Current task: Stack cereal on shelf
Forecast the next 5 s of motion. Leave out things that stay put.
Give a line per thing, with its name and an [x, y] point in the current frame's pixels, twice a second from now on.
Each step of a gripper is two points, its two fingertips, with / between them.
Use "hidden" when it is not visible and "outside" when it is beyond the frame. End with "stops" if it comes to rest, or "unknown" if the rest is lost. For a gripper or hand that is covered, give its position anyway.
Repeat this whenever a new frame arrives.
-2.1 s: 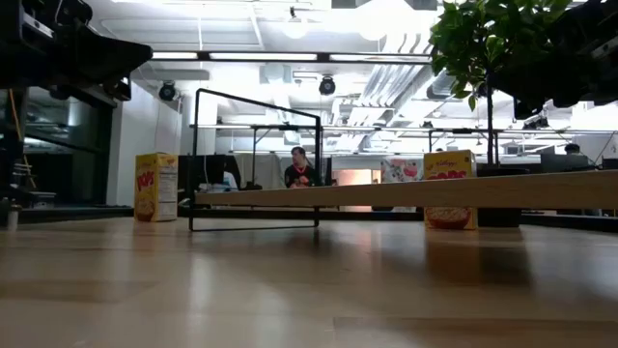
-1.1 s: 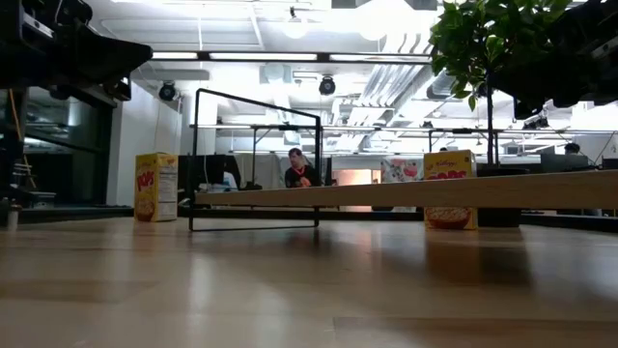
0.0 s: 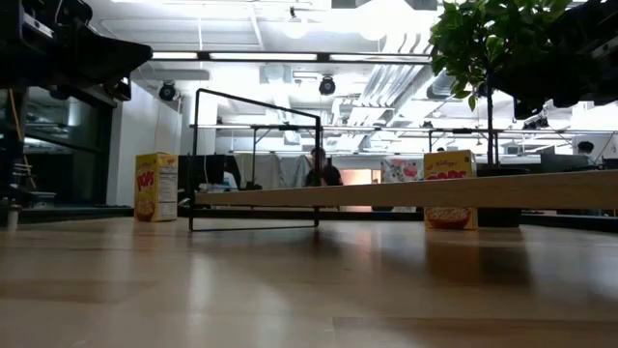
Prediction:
robot's left gripper: [152, 53]/[152, 53] [152, 53]/[152, 53] [152, 53]/[152, 53] [152, 53]/[152, 53] [152, 53]/[152, 53] [148, 9]/[148, 9] [184, 37]/[192, 27] [170, 85]/[194, 82] [171, 111]/[181, 117] [171, 125]/[147, 137] [173, 141]/[148, 151]

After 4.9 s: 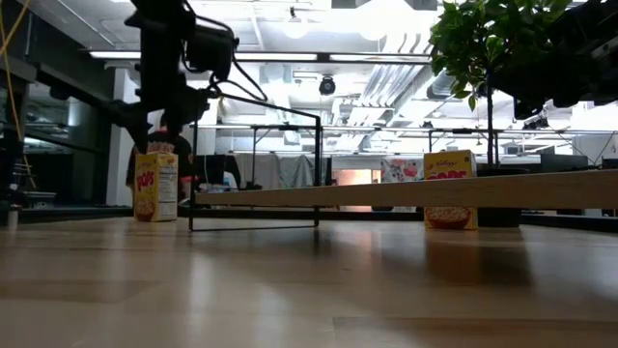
yellow Pops cereal box: [156, 188] [157, 188] [157, 188] [156, 188] [158, 187] [163, 167] [218, 80] [280, 5] [270, 33] [248, 80] [227, 126]
robot's left gripper: [173, 140]/[147, 150] [173, 149]/[150, 158] [177, 159]/[152, 165] [171, 174]/[146, 179] [167, 176]/[149, 179] [167, 156]/[154, 160] [218, 52]/[216, 61] outside [259, 45]/[261, 36] [244, 83]/[225, 83] [236, 111]/[211, 115]

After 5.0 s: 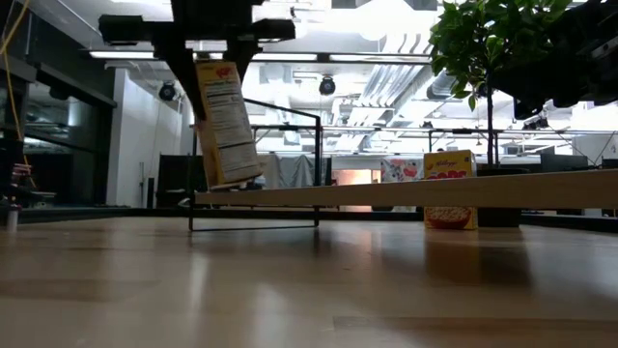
yellow Pops cereal box: [227, 126] [236, 127] [245, 129] [256, 129] [260, 131] [266, 135] stops
robot's left gripper: [236, 111]/[211, 115] [242, 114]/[217, 119] [256, 112]/[220, 120] [271, 105]/[236, 117] [274, 103]/[240, 115] [278, 95]/[247, 110] [279, 91]/[251, 108] [281, 88]/[248, 106] [273, 35]/[235, 55] outside [212, 4]/outside

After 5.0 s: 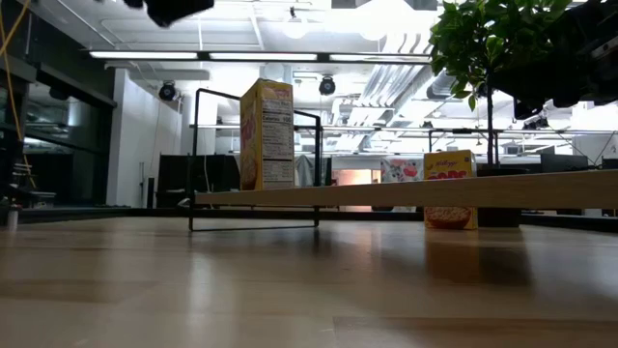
yellow Pops cereal box: [450, 189] [450, 189] [450, 189] [450, 189] [450, 189] [450, 189] [450, 189] [445, 168] [391, 90] [345, 112] [326, 125]
robot's left gripper: [212, 4]/outside [215, 23]/[197, 0] [216, 23]/[198, 1] [216, 24]/[198, 1] [216, 24]/[198, 2] [215, 22]/outside [215, 20]/outside [205, 3]/outside [191, 2]/outside stops
robot's right gripper: [486, 81]/[486, 81] [485, 49]/[485, 49] [483, 1]/[483, 1] [409, 68]/[410, 73] [428, 139]/[447, 136] [435, 160]/[453, 155] [441, 180]/[455, 174] [448, 172]/[455, 170] [392, 42]/[397, 55] [340, 103]/[353, 109] [318, 110]/[334, 117]

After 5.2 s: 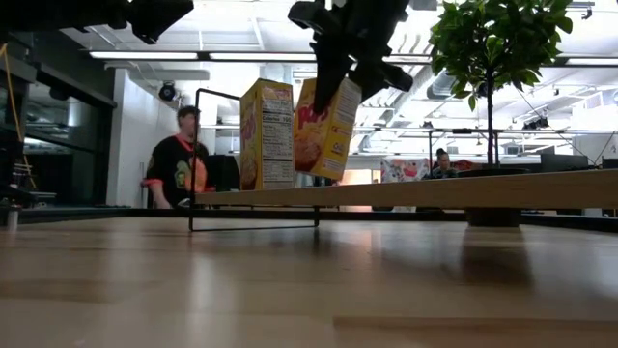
yellow Pops cereal box: [324, 129] [321, 139] [319, 140] [319, 140] [319, 140] [315, 141] [311, 142] stops
robot's right gripper: [318, 112]/[334, 120] [311, 114]/[333, 126] [297, 87]/[320, 101] [365, 63]/[375, 71] [375, 158]/[375, 158] [345, 159]/[345, 159] [323, 148]/[323, 148] [380, 104]/[380, 104] [413, 73]/[413, 73] [397, 30]/[397, 30] [397, 38]/[397, 38]

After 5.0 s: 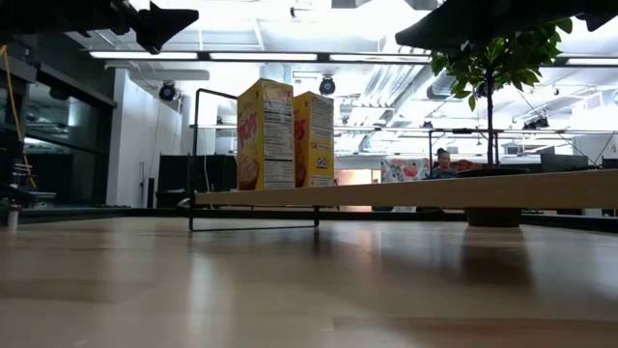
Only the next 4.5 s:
robot's left gripper: [197, 12]/outside [206, 14]/outside [214, 36]/[204, 1] [126, 16]/outside [74, 25]/outside [54, 46]/outside [47, 68]/outside [15, 67]/outside [37, 74]/outside [49, 86]/outside

